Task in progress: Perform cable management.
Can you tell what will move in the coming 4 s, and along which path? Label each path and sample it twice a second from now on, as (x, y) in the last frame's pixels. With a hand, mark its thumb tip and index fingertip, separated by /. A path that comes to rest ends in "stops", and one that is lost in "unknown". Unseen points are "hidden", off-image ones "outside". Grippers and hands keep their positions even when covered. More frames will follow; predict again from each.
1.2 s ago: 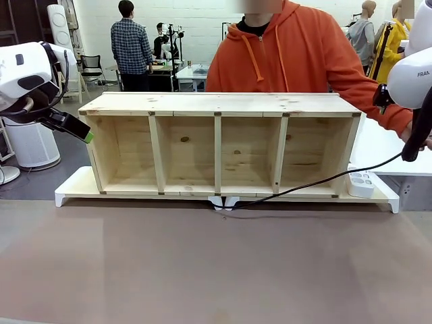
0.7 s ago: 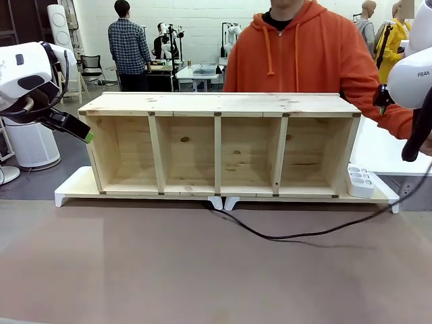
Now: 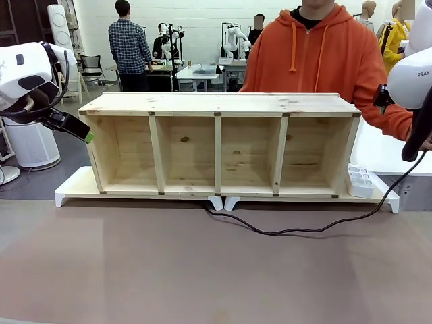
black power cable: (328, 227) (316, 230) (304, 233) (299, 234) stops
human hand: (416, 148)/(424, 151) (391, 154)/(397, 157) (366, 160)/(370, 164) (354, 163)/(358, 168) (352, 165)/(358, 170) (352, 165)/(357, 171) (351, 167)/(356, 172) (352, 165)/(356, 168) (351, 171)/(360, 173)

